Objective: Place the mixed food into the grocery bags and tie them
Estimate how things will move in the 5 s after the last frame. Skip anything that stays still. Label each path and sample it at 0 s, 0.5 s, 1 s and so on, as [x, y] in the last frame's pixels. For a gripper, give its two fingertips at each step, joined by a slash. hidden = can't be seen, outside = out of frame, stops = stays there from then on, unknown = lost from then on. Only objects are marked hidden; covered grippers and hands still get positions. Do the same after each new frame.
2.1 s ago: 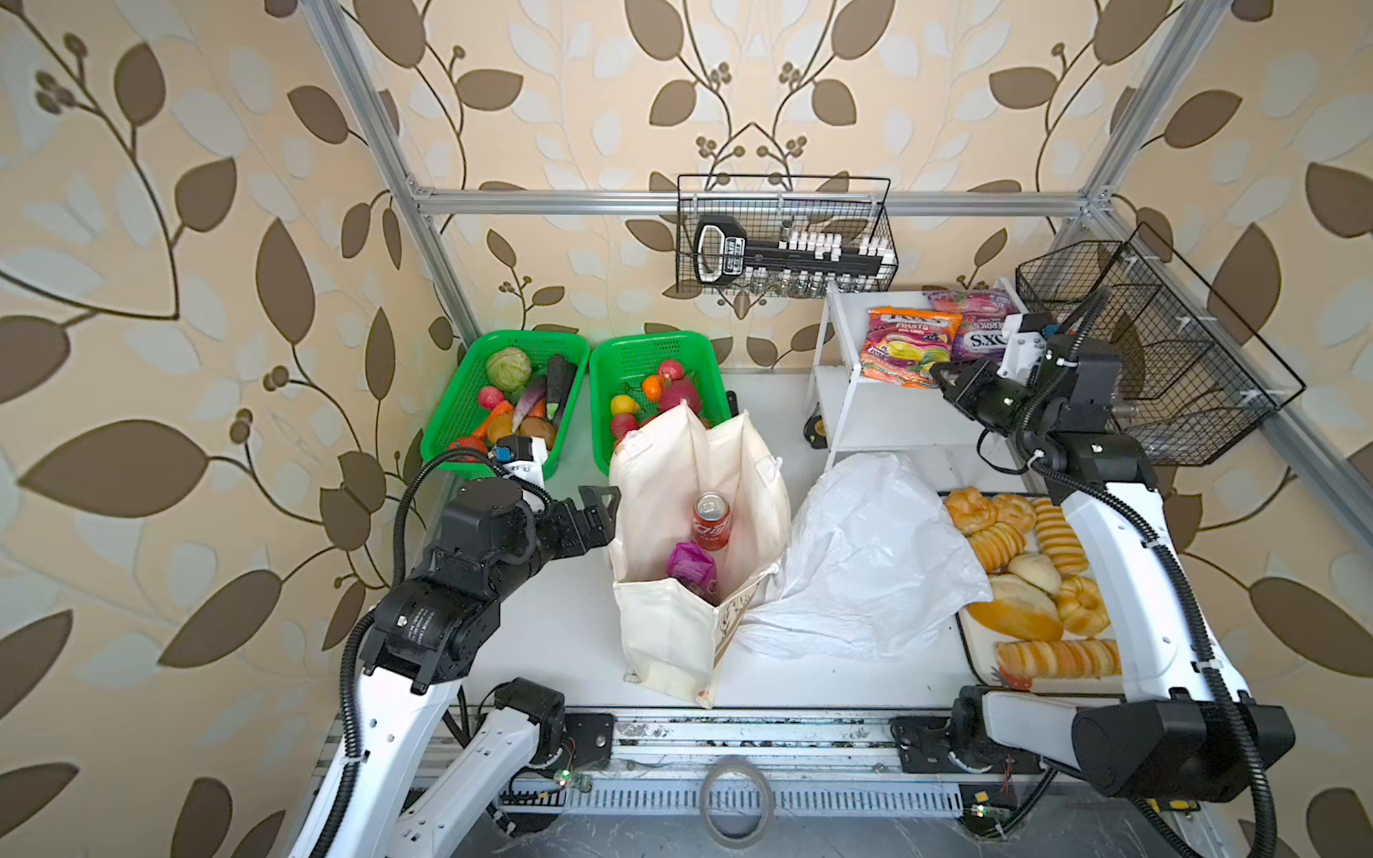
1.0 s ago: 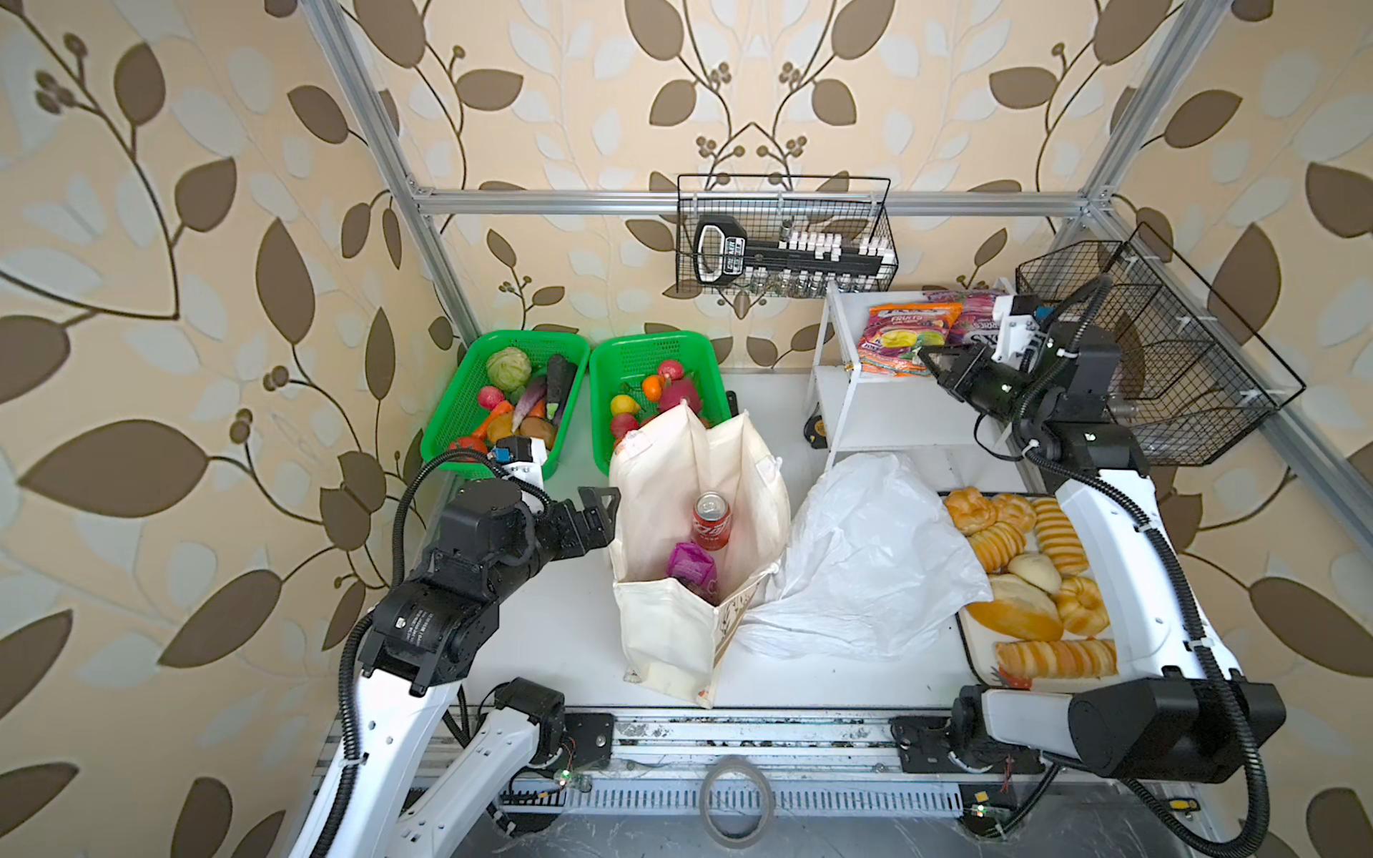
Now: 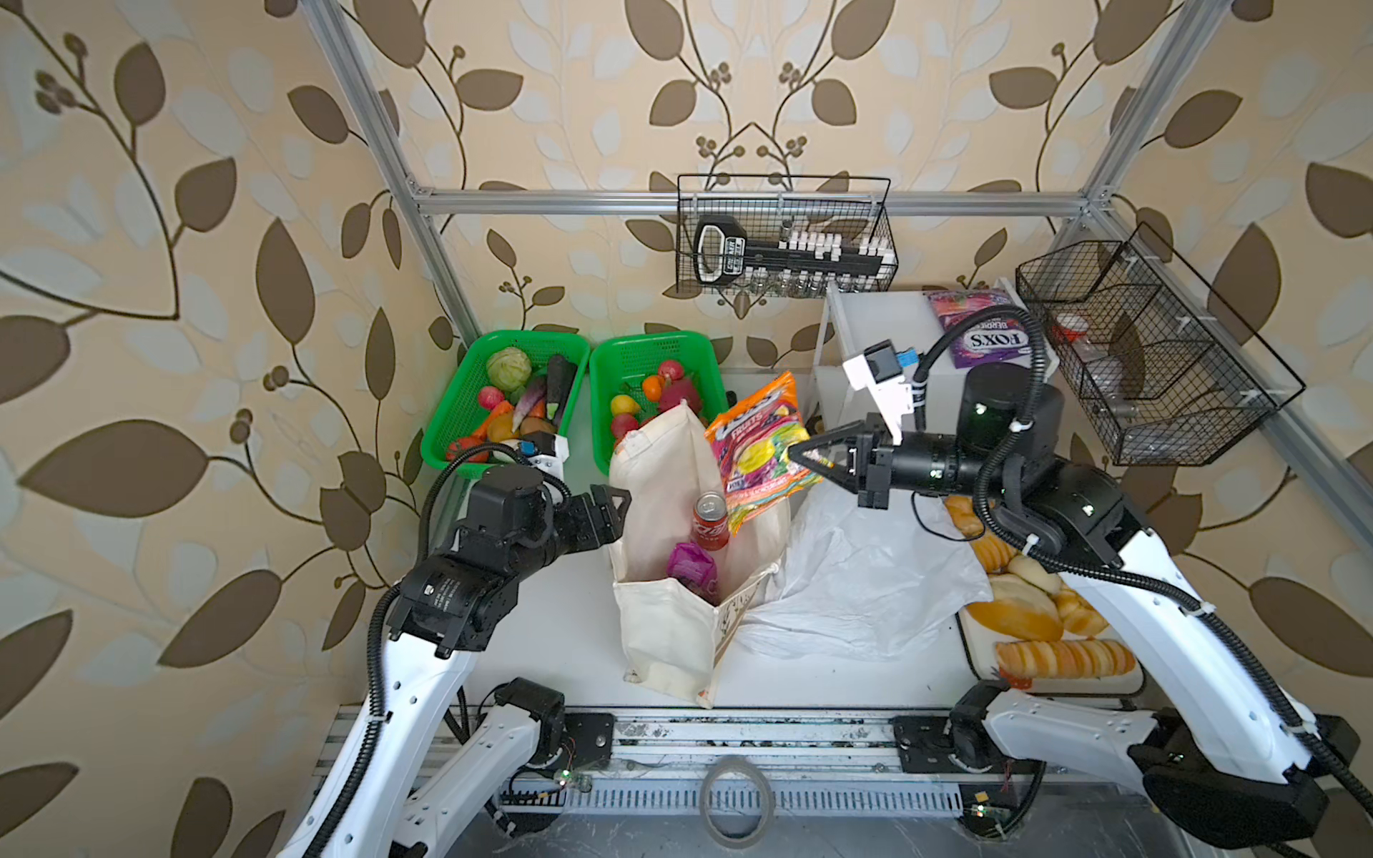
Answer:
orange candy packet: [759, 448] [708, 523] [677, 552] [689, 562] [681, 564] [667, 567] [615, 571] [561, 565] [519, 558] [483, 559] [460, 561]
cream canvas tote bag: [695, 549] [694, 549] [691, 549] [688, 549] [677, 550] [660, 552] [608, 553] [557, 549] [518, 543] [491, 540] [477, 544]
red soda can: [710, 519] hidden hidden [709, 520] [704, 522] [695, 524] [651, 530] [611, 530] hidden hidden hidden
robot's left gripper: [586, 502]/[629, 495] [610, 511]/[631, 507] [618, 506]/[627, 505] [619, 505]/[625, 503] [619, 504]/[623, 504] [569, 513]/[572, 512] [520, 507]/[524, 506] [476, 499]/[480, 498] [427, 491]/[431, 489] [397, 492]/[401, 490] [360, 499]/[363, 496]
robot's right gripper: [790, 450]/[791, 449] [718, 528]/[719, 527] [688, 582]/[694, 572] [789, 493]/[810, 480] [764, 515]/[778, 512] [726, 515]/[727, 514] [652, 510]/[653, 509] [597, 505]/[598, 505] [543, 496]/[544, 495] [510, 491]/[511, 491] [491, 488]/[491, 488]

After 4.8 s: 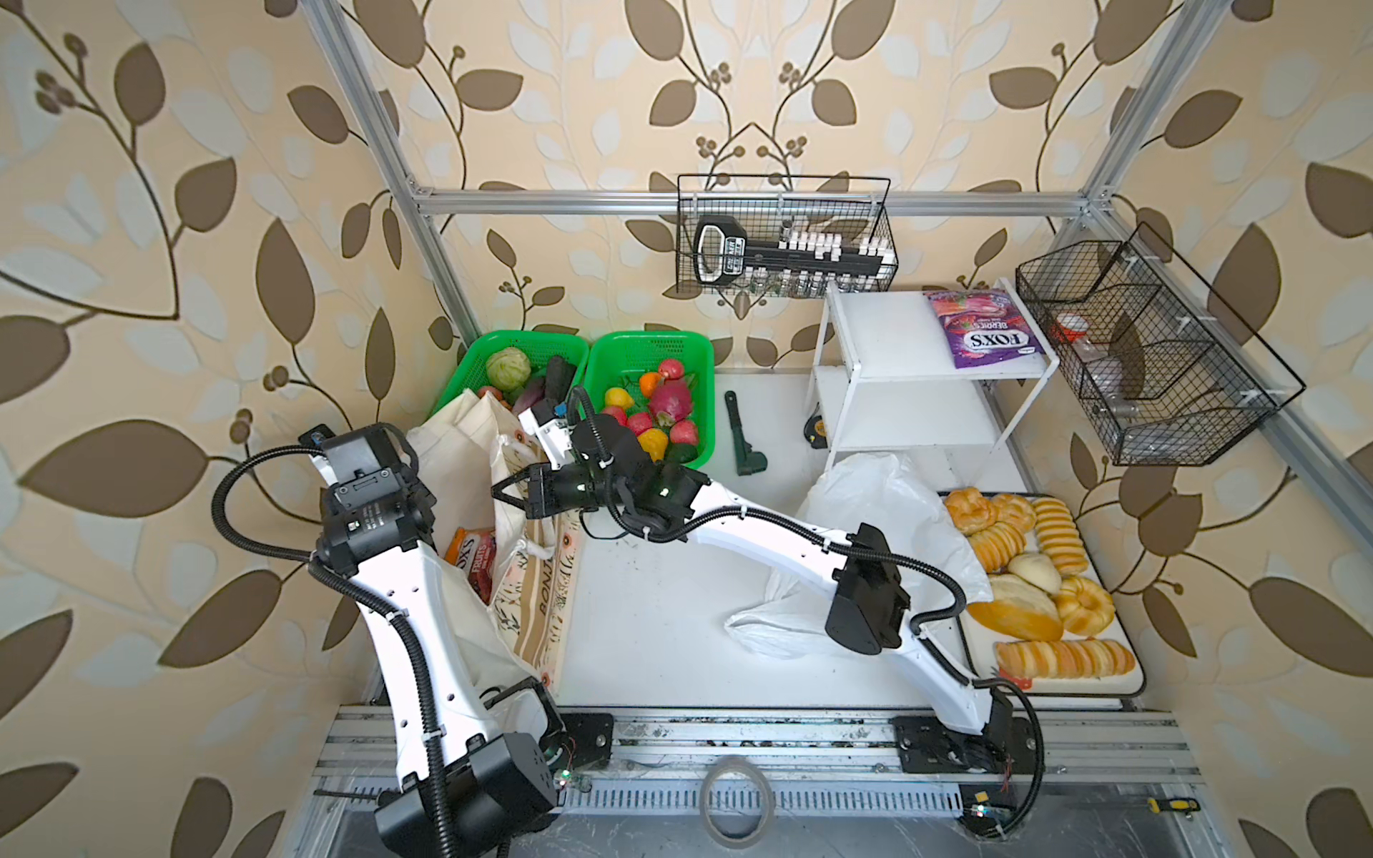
cream canvas tote bag: [481, 543] [472, 546] [464, 550] [462, 553] [459, 551] stops
white plastic bag: [865, 564] [865, 564] [865, 564] [865, 564] [865, 564] [865, 564] [862, 564] [858, 565] [854, 566] [842, 570] [818, 580]
robot's left gripper: [368, 503]/[372, 501] [363, 494]/[366, 491] [356, 502]/[382, 480] [325, 454]/[397, 408] [553, 392]/[582, 380] [719, 495]/[760, 507] [714, 516]/[764, 534] [739, 543]/[791, 564] [773, 564]/[801, 575] [790, 552]/[790, 552] [780, 561]/[780, 561]
robot's right gripper: [494, 488]/[495, 488] [488, 494]/[489, 494] [492, 501]/[502, 498] [570, 453]/[592, 446] [793, 489]/[817, 490] [826, 570]/[852, 575] [823, 563]/[849, 569] [835, 561]/[836, 561] [842, 562]/[856, 566] [822, 568]/[847, 576] [783, 559]/[806, 567]

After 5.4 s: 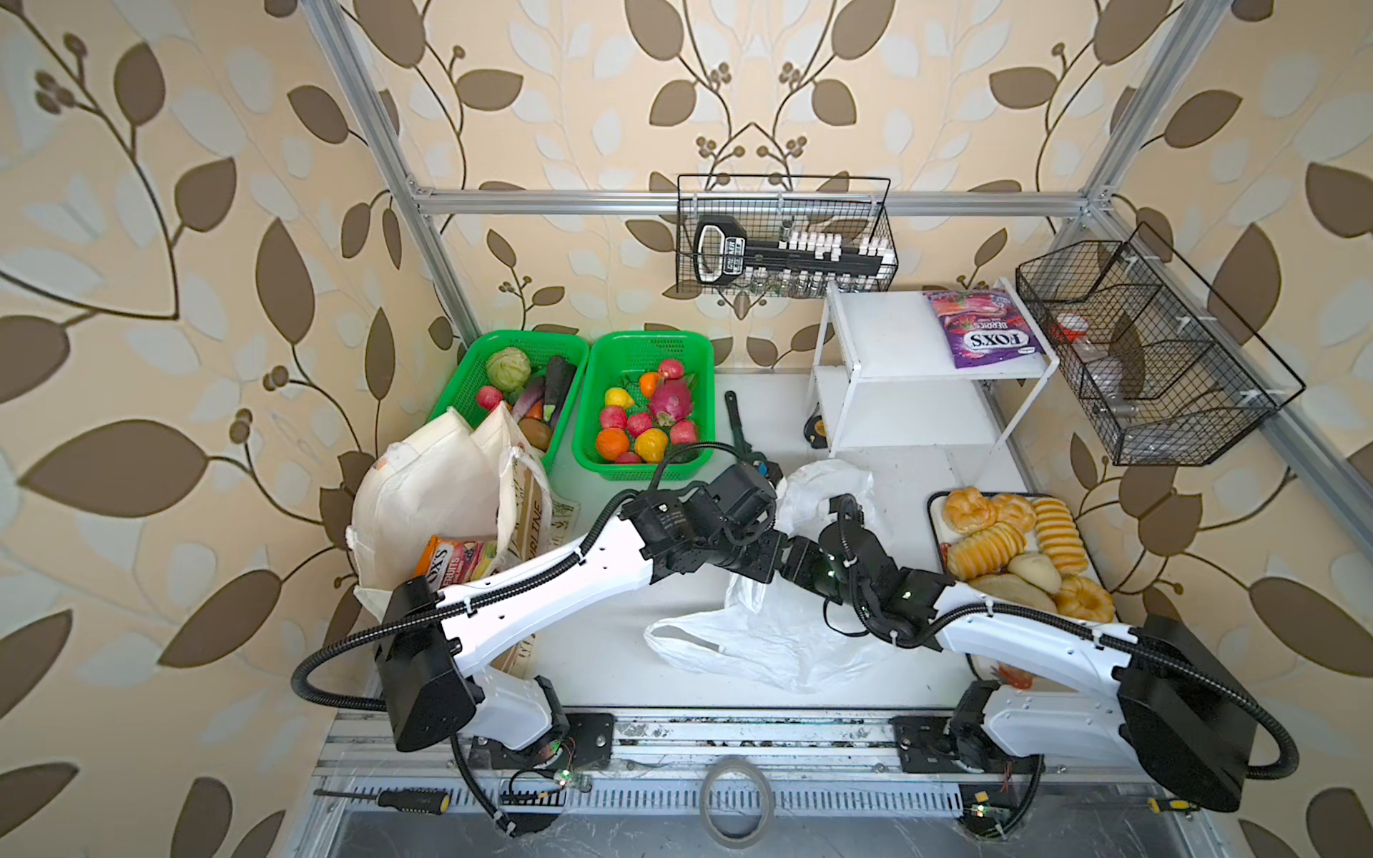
white plastic bag: [798, 588] [807, 592] [815, 595] [821, 598] [816, 595] [812, 594] [809, 588] [804, 580] [798, 577] [819, 564] [829, 571]
robot's left gripper: [780, 556]/[780, 556] [726, 522]/[729, 523] [683, 491]/[726, 510] [669, 496]/[719, 521] [707, 530]/[749, 581] [696, 505]/[708, 515] [689, 462]/[725, 486] [682, 427]/[739, 454] [708, 418]/[753, 432] [709, 426]/[760, 443] [670, 395]/[725, 405]
robot's right gripper: [772, 549]/[792, 558] [799, 567]/[800, 567] [819, 573]/[820, 573] [809, 574]/[810, 574] [804, 571]/[805, 571] [816, 581]/[817, 581] [826, 563]/[827, 563] [819, 551]/[820, 551] [802, 569]/[802, 569] [835, 541]/[836, 541] [835, 535]/[836, 535]

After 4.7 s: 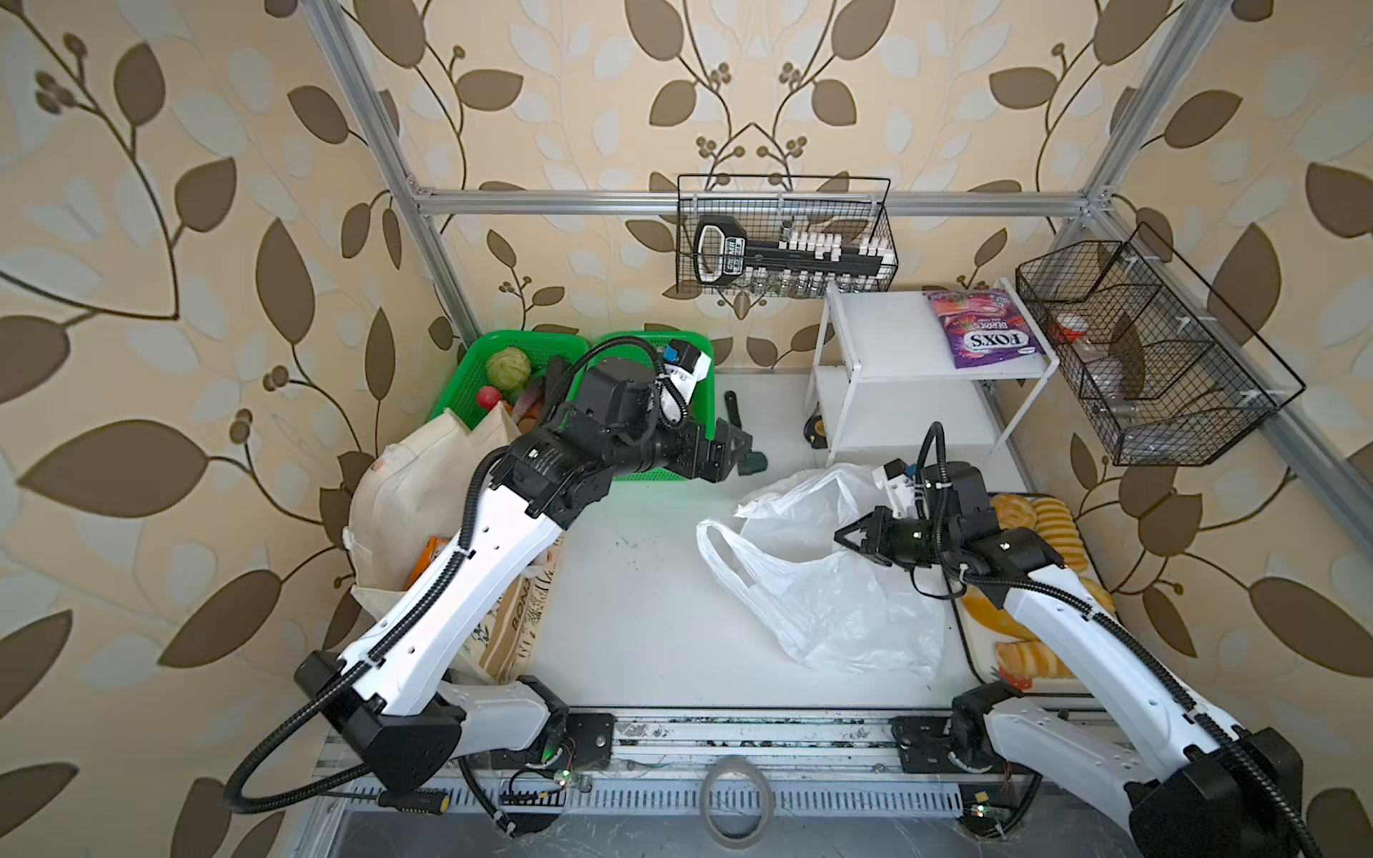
pink dragon fruit: hidden hidden [672, 401] [672, 401] [673, 390] [678, 332] [778, 466] [784, 504] [763, 518] [747, 535] [759, 528]
robot's left gripper: [698, 419]/[750, 440] [659, 390]/[713, 391] [649, 372]/[697, 367] [657, 398]/[700, 394] [666, 402]/[692, 402] [656, 359]/[687, 358] [764, 489]/[784, 514] [750, 510]/[771, 535] [722, 516]/[744, 543] [707, 537]/[727, 567] [713, 523]/[735, 550]
robot's right gripper: [837, 536]/[837, 537] [835, 535]/[836, 535] [826, 538]/[827, 538] [823, 539]/[824, 539] [823, 540]/[823, 540] [821, 535]/[822, 536] [819, 535]/[819, 535] [815, 538]/[816, 538] [824, 529]/[824, 529] [824, 507]/[824, 507] [805, 522]/[806, 522]

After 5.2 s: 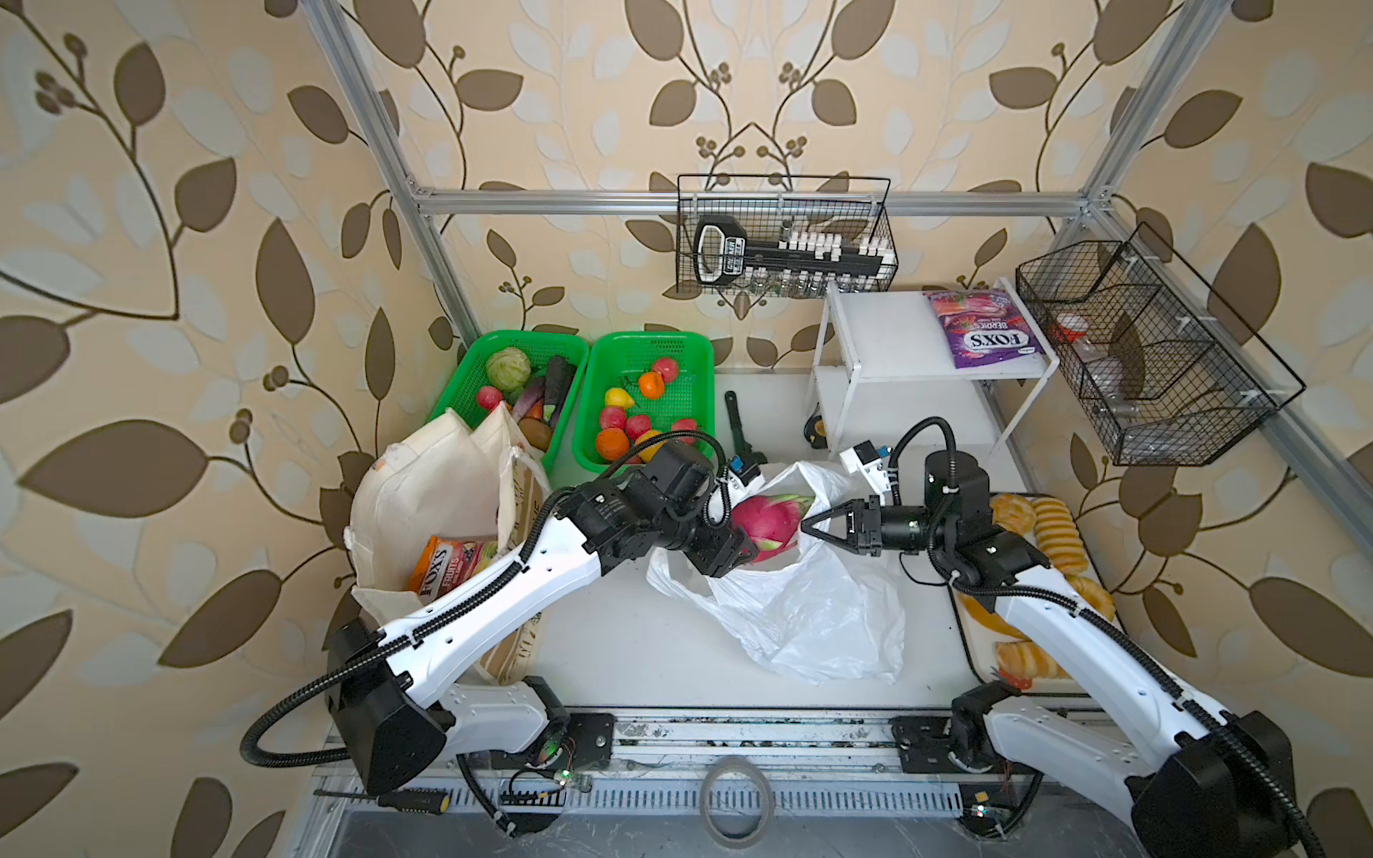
white plastic bag: [796, 575] [813, 575] [788, 569] [768, 564] [777, 562] [781, 561] [785, 560] [783, 551] [793, 523] [798, 547] [799, 549]
pink dragon fruit: [766, 523] [770, 521] [755, 517] [732, 548] [716, 593] [719, 589] [721, 588] [735, 578] [772, 556] hidden hidden
robot's left gripper: [732, 525]/[754, 550] [738, 524]/[767, 546] [725, 521]/[759, 539] [708, 534]/[752, 556] [710, 522]/[756, 548] [646, 511]/[702, 527] [651, 555]/[693, 568] [701, 532]/[701, 532] [738, 507]/[738, 507] [697, 511]/[738, 536] [649, 431]/[699, 451]
robot's right gripper: [802, 526]/[803, 526] [799, 517]/[799, 517] [772, 523]/[772, 524] [770, 528]/[770, 528] [796, 542]/[796, 543] [804, 545]/[805, 545] [805, 540]/[805, 541] [807, 534]/[808, 534] [846, 494]/[846, 495] [849, 499]/[849, 500] [847, 526]/[847, 526]

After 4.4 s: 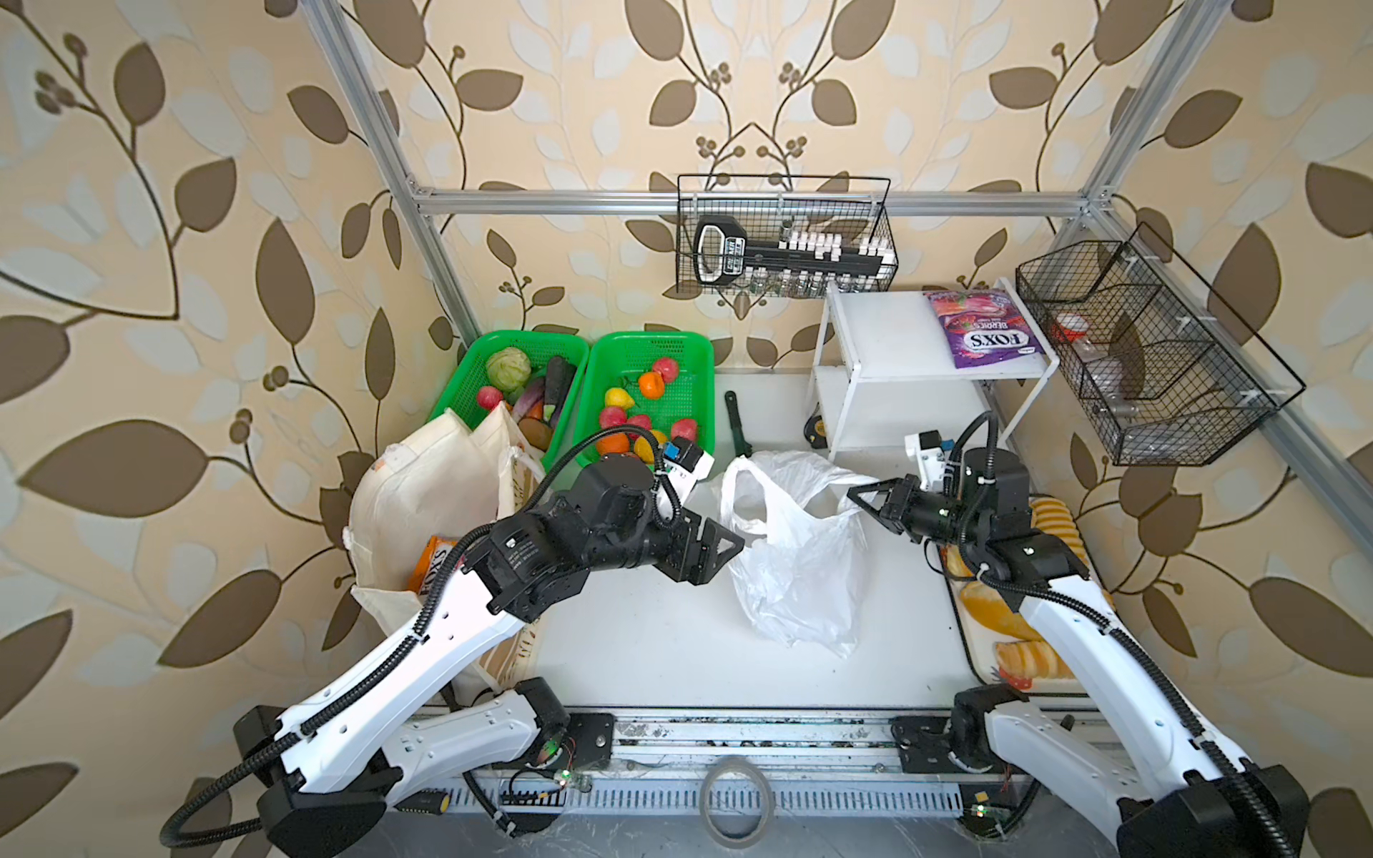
robot's left gripper: [705, 520]/[742, 544] [650, 434]/[702, 451] [695, 484]/[714, 535] [738, 483]/[742, 509] [769, 465]/[769, 465] [778, 462]/[778, 462] [775, 449]/[778, 453] [715, 397]/[755, 428] [645, 402]/[689, 397] [641, 432]/[677, 432] [636, 434]/[669, 434]
robot's right gripper: [850, 493]/[851, 493] [847, 527]/[847, 527] [844, 513]/[844, 514] [840, 511]/[841, 512] [852, 501]/[867, 502] [833, 494]/[854, 464] [813, 448]/[814, 447] [840, 430]/[841, 429] stops

